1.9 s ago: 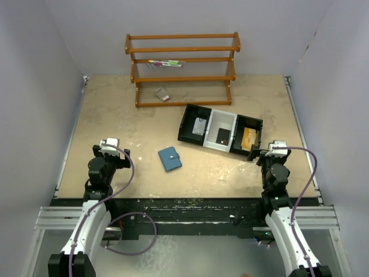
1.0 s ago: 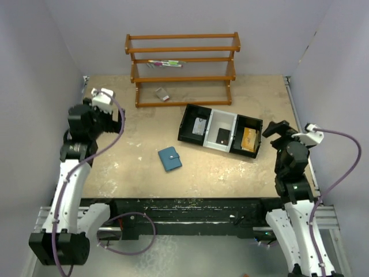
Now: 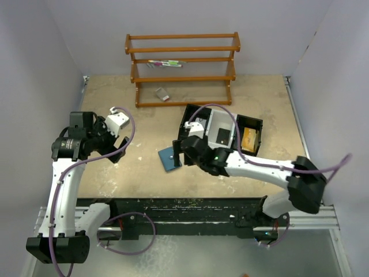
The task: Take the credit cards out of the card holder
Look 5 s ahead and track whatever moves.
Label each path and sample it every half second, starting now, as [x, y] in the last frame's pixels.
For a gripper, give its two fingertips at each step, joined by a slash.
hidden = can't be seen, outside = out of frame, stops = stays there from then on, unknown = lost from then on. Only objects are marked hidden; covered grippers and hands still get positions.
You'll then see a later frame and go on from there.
blue card holder: [170, 159] hidden hidden [161, 151] [151, 138] [142, 139] [141, 144] [140, 148] [142, 149] [142, 149] [143, 131]
robot's left gripper: [108, 139]/[124, 153] [106, 141]/[122, 155] [105, 141]/[121, 155] [110, 135]/[127, 148] [123, 131]/[138, 140] [137, 132]/[141, 135] [139, 137]/[139, 137] [137, 139]/[137, 139] [136, 140]/[137, 140] [137, 139]/[138, 141] [137, 134]/[142, 149]
robot's right gripper: [175, 156]/[195, 153] [158, 164]/[177, 159] [165, 166]/[181, 161] [168, 162]/[176, 158] [153, 151]/[163, 146] [140, 151]/[152, 144] [142, 150]/[159, 138] [145, 162]/[151, 148] [152, 156]/[160, 142] [146, 158]/[146, 154] [148, 144]/[148, 142]

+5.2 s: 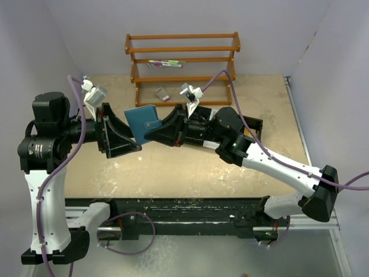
blue card holder: [143, 124] [143, 130] [142, 138] [142, 136] [126, 129] [126, 130] [127, 131] [128, 131] [127, 134] [128, 136] [135, 133]
robot's left gripper: [139, 134]/[142, 145] [140, 131]/[142, 139] [139, 133]/[140, 139] [137, 132]/[137, 134] [122, 127]/[124, 128] [122, 128]/[124, 129] [125, 129]/[127, 130] [126, 129]/[128, 131] [124, 131]/[126, 132] [123, 134]/[124, 136] [129, 130]/[131, 132]
robot's right gripper: [145, 135]/[145, 132] [141, 142]/[141, 140] [145, 147]/[145, 145] [141, 147]/[144, 139] [138, 135]/[154, 132] [129, 131]/[143, 131] [128, 128]/[140, 129] [131, 130]/[137, 131] [133, 133]/[133, 133] [148, 135]/[148, 135] [157, 145]/[172, 142]

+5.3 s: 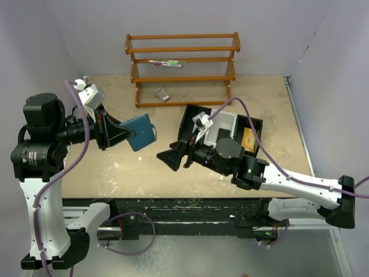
blue card holder: [139, 132] [142, 132] [143, 134] [144, 135] [145, 139] [162, 135] [145, 166] [143, 165] [142, 149] [149, 129] [150, 122]
robot's left gripper: [134, 129]/[135, 131] [137, 128]/[138, 130] [137, 131]/[138, 133] [137, 132]/[138, 134] [138, 135]/[138, 137] [132, 126]/[140, 148] [132, 136]/[139, 163] [135, 144]/[138, 161] [141, 138]/[141, 138] [145, 118]/[145, 118] [146, 109]/[146, 109]
robot's right gripper: [157, 154]/[169, 145] [145, 152]/[151, 139] [151, 135]/[158, 125] [155, 128]/[159, 120] [159, 123]/[159, 122] [155, 117]/[155, 116] [136, 147]/[137, 147] [133, 144]/[133, 143] [137, 125]/[139, 121] [171, 132]/[179, 122] [171, 137]/[175, 129]

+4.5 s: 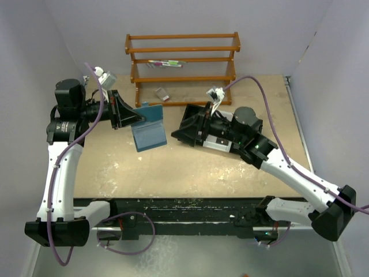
blue card holder: [149, 128] [150, 122] [150, 121] [150, 121] [151, 125] [151, 127] [153, 131] [156, 137] [156, 142] [153, 146] [152, 152]
black credit card: hidden hidden hidden hidden hidden hidden hidden hidden [149, 138] [146, 141] [142, 147]
black credit card: hidden hidden hidden hidden [154, 137] [154, 138] [156, 140] [160, 145] [162, 149] [161, 155] [160, 162]
robot's left gripper: [146, 117]/[146, 117] [146, 109]/[146, 109] [146, 108]/[146, 108] [145, 110]/[145, 110] [146, 113]/[146, 113] [146, 116]/[146, 116] [144, 118]/[146, 126] [139, 122]/[144, 140] [135, 128]/[144, 148] [135, 126]/[140, 137] [141, 130]/[145, 144]
robot's right gripper: [172, 133]/[180, 123] [171, 137]/[175, 129] [166, 136]/[168, 133] [163, 134]/[167, 127] [158, 128]/[161, 121] [155, 127]/[157, 122] [156, 130]/[156, 129] [163, 132]/[164, 132] [161, 136]/[162, 136] [155, 144]/[156, 144] [153, 150]/[154, 150]

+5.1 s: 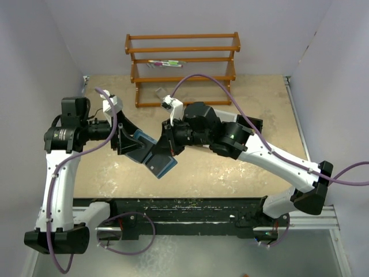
blue card holder: [151, 154] [154, 150] [152, 141] [153, 126] [153, 124] [153, 124] [153, 133] [157, 137] [158, 140] [157, 137] [156, 132]
black credit card: [141, 148] [142, 146] [142, 138] [143, 124] [143, 122] [142, 122] [143, 132] [148, 138] [149, 141] [148, 138] [148, 133]
black credit card: [159, 163] [161, 158] [162, 147] [164, 131] [164, 129] [164, 129] [165, 136] [168, 139] [169, 141] [168, 136] [167, 131]
robot's left gripper: [143, 132]/[146, 145] [145, 143]/[146, 146] [146, 136]/[146, 137] [146, 121]/[146, 122] [145, 118]/[146, 119] [145, 118]/[145, 119] [147, 124]/[148, 129] [148, 135]/[147, 140] [148, 141]/[148, 143] [148, 142]/[148, 142] [148, 133]/[148, 133]
robot's right gripper: [153, 151]/[154, 150] [155, 146]/[155, 146] [161, 133]/[166, 127] [173, 143]/[178, 133] [168, 131]/[171, 123] [168, 132]/[171, 126] [161, 137]/[162, 136] [167, 140]/[167, 139] [167, 142]/[168, 141] [169, 140]/[175, 135] [180, 120]/[188, 115]

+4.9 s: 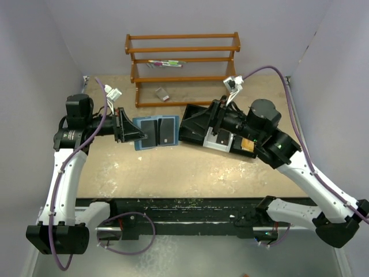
black credit card: [148, 133] [149, 131] [148, 132] [148, 135] [148, 138] [149, 138] [159, 137] [193, 130] [217, 128] [224, 131] [225, 132]
robot's right gripper: [182, 122]/[191, 117] [163, 133]/[168, 130] [158, 132]/[160, 130] [153, 135]/[153, 135] [154, 137]/[154, 137] [156, 139]/[156, 139] [166, 137]/[166, 137] [197, 126]/[197, 126] [222, 131]/[223, 131] [225, 128]/[225, 128] [227, 130]/[227, 130]

